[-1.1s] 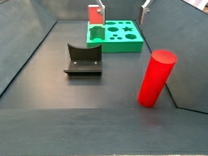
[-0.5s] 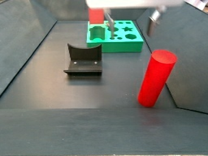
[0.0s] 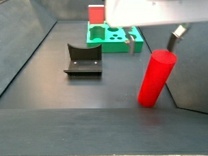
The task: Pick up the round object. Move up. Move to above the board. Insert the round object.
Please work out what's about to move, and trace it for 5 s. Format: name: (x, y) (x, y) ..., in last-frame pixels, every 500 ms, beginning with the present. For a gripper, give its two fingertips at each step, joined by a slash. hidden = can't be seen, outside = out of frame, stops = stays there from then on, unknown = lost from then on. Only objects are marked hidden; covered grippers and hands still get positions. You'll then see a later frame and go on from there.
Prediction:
red cylinder: (156, 78) (156, 78) (156, 78) (156, 78) (155, 77) (156, 70) (161, 52) (165, 34) (159, 22) (147, 13) (135, 5)
gripper: (134, 55)/(167, 52) (143, 68)/(176, 64) (140, 74)/(173, 70) (149, 72)/(164, 71) (149, 70)/(165, 69) (149, 71)/(165, 69) (153, 53)/(170, 52) (159, 23)/(177, 23) outside outside outside

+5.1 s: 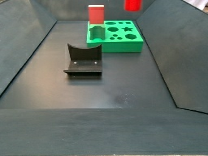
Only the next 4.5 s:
red cylinder: (133, 3) hidden hidden (112, 5) (114, 9) (113, 13) (114, 14) (112, 18) (111, 20) (110, 20)
gripper: outside outside outside outside outside (109, 2)/(118, 1) (109, 4)/(118, 3) (107, 8)/(115, 8) (107, 14)/(115, 14) (106, 14)/(114, 15)

